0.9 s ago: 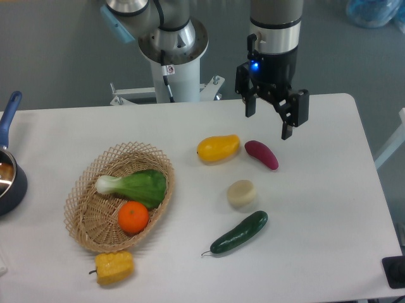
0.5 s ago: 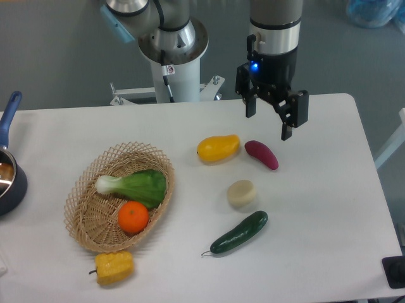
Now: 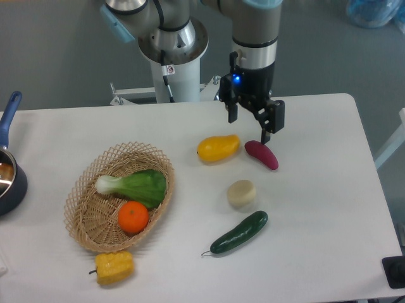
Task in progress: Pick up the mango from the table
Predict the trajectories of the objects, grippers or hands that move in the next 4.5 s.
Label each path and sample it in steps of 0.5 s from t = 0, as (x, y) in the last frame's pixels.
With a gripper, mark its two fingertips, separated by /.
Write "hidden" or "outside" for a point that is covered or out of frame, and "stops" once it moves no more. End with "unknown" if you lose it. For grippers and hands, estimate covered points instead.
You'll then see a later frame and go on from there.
yellow mango: (218, 148) (218, 148) (218, 148) (218, 148) (219, 148) (219, 149) (222, 154) (223, 174) (227, 186) (230, 189)
gripper: (264, 141)/(234, 122) (239, 140)/(212, 120) (231, 147)/(215, 122) (224, 154)/(209, 129) (223, 155)/(208, 131) (223, 157)/(213, 140) (223, 152)/(223, 151) (220, 178)/(219, 177) (231, 185)/(230, 184) (233, 188)/(232, 187)

